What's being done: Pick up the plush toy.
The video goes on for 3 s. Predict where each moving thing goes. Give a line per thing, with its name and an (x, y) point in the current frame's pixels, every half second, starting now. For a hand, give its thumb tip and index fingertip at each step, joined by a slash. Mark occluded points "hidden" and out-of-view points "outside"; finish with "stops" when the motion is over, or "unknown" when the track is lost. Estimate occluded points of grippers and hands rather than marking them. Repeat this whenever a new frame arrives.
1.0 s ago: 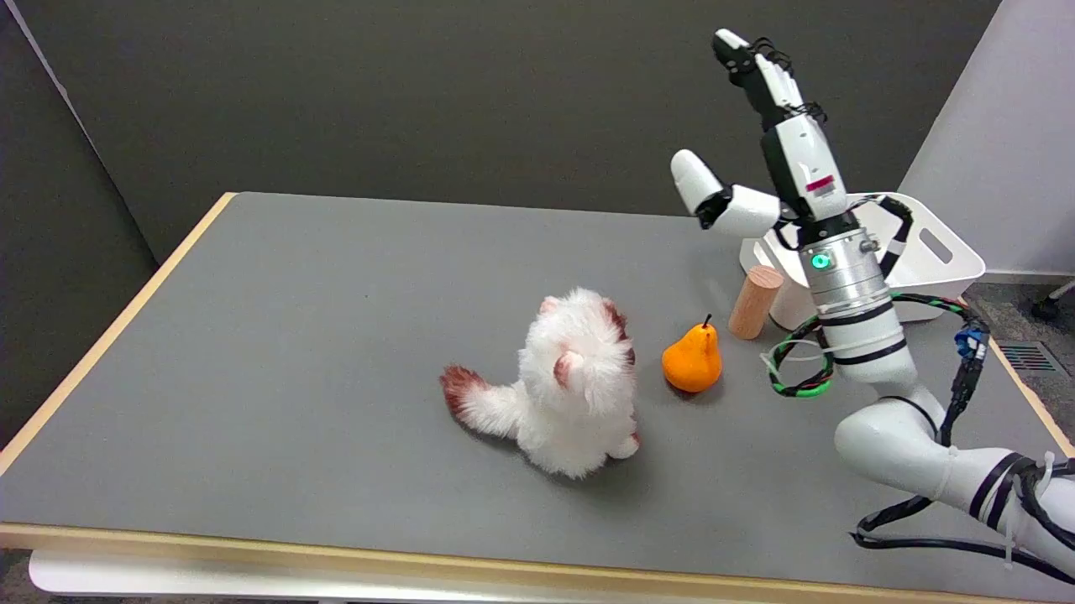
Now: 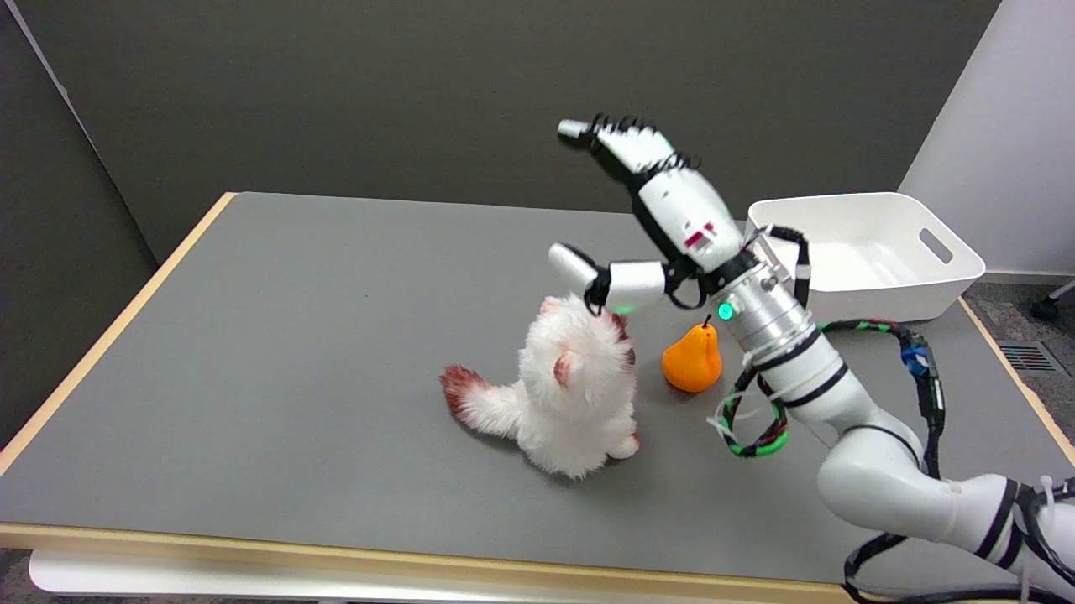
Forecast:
white plush cat: (561, 389) (561, 389) (561, 389) (560, 390) (559, 392) (562, 382) (569, 364)
white robot hand: (556, 252)/(563, 128) (557, 307)/(558, 194) (555, 353)/(552, 251) (543, 362)/(541, 272) (533, 368)/(539, 295) (534, 354)/(551, 295) (541, 332)/(559, 272)

